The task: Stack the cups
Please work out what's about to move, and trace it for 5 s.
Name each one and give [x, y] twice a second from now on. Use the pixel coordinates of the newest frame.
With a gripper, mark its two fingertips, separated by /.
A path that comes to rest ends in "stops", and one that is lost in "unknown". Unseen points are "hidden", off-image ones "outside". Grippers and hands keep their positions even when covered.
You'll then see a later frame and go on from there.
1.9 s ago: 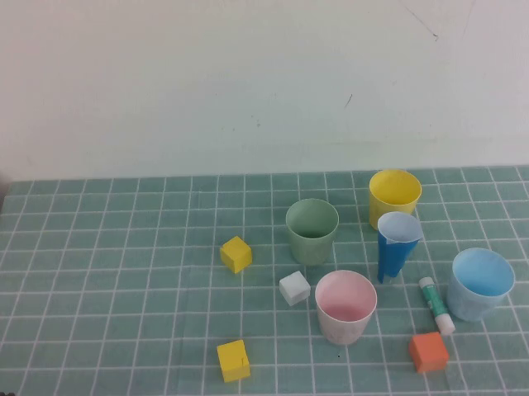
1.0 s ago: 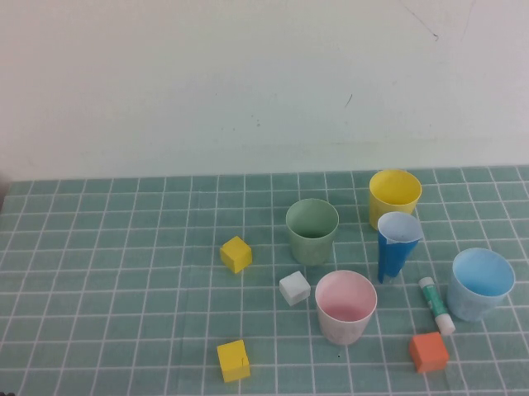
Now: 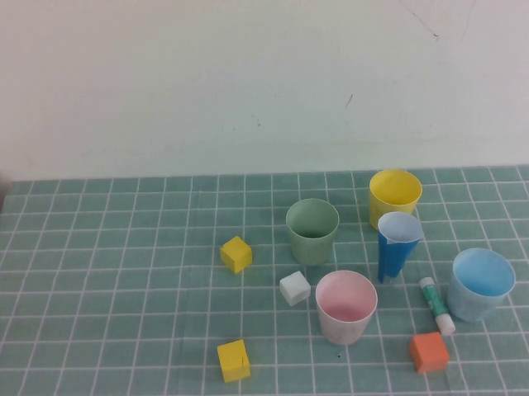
green cup: [312, 232] [312, 232] [312, 232] [312, 232] [312, 232] [312, 232] [311, 234] [324, 251] [347, 275] [354, 288] [350, 294]
robot's left gripper: outside outside outside [86, 197]/[86, 197] [270, 190]/[270, 190] [287, 180]/[323, 195] [287, 212]/[308, 222] [285, 204]/[286, 205] [318, 231]/[319, 231] [337, 264]/[337, 264] [336, 253]/[342, 258]

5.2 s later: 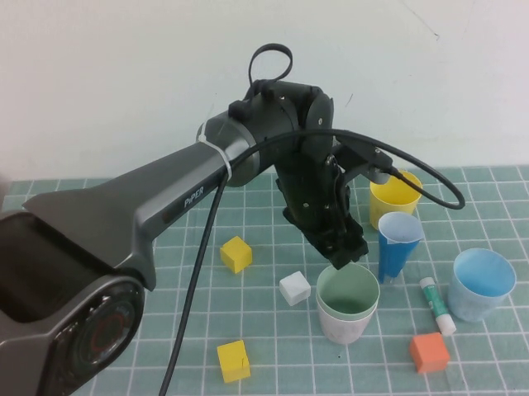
yellow cup: [394, 200] [394, 200] [394, 200] [405, 189] [436, 155] [468, 174] [497, 267] [495, 256] [491, 262] [487, 269] [485, 272]
robot's left gripper: [323, 243]/[343, 261] [271, 130]/[271, 131] [213, 87]/[214, 87] [177, 173]/[177, 173] [165, 139]/[165, 139] [153, 187]/[153, 187] [98, 179]/[99, 179] [69, 200]/[69, 200] [69, 204]/[70, 204] [69, 211]/[69, 211] [91, 245]/[91, 245]
robot's right gripper: outside [498, 177]/[498, 177] [419, 170]/[431, 157] [397, 202]/[413, 189] [415, 180]/[416, 180] [486, 135]/[487, 134] [504, 265]/[505, 264] [502, 253]/[503, 252] [495, 259]/[496, 258] [486, 256]/[508, 237] [484, 289]/[503, 280]

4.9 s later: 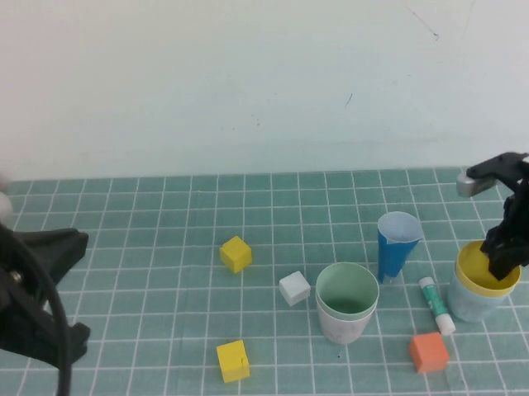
yellow cup: [485, 273] [482, 267] [410, 179] [380, 219] [356, 255] [351, 273] [349, 280] stops
light blue cup: [480, 284] [476, 282] [398, 198] [372, 236] [352, 271] [349, 284] [348, 290] stops
blue paper cone: [398, 244] [398, 244] [354, 243] [323, 250] [297, 256] stops
green and white glue stick: [436, 306] [420, 308] stops
robot's left gripper: [79, 237]/[79, 238] [120, 251]/[120, 252] [147, 256]/[147, 256] [146, 250]/[146, 251] [146, 251]/[146, 251] [147, 252]/[147, 252] [134, 230]/[134, 230] [18, 242]/[18, 242] outside outside outside
robot's right gripper: [490, 280]/[511, 269] [483, 282]/[485, 281] [407, 192]/[409, 191] [361, 220]/[362, 218] [357, 259]/[358, 257] [339, 271]/[350, 251] [406, 135]/[410, 126] outside outside outside outside

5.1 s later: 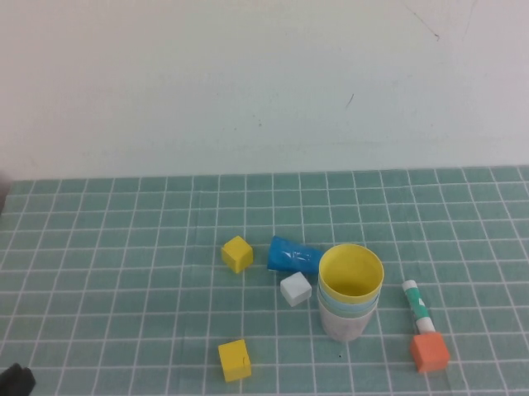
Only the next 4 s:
robot's left gripper: [16, 374]/[16, 374] outside outside stops

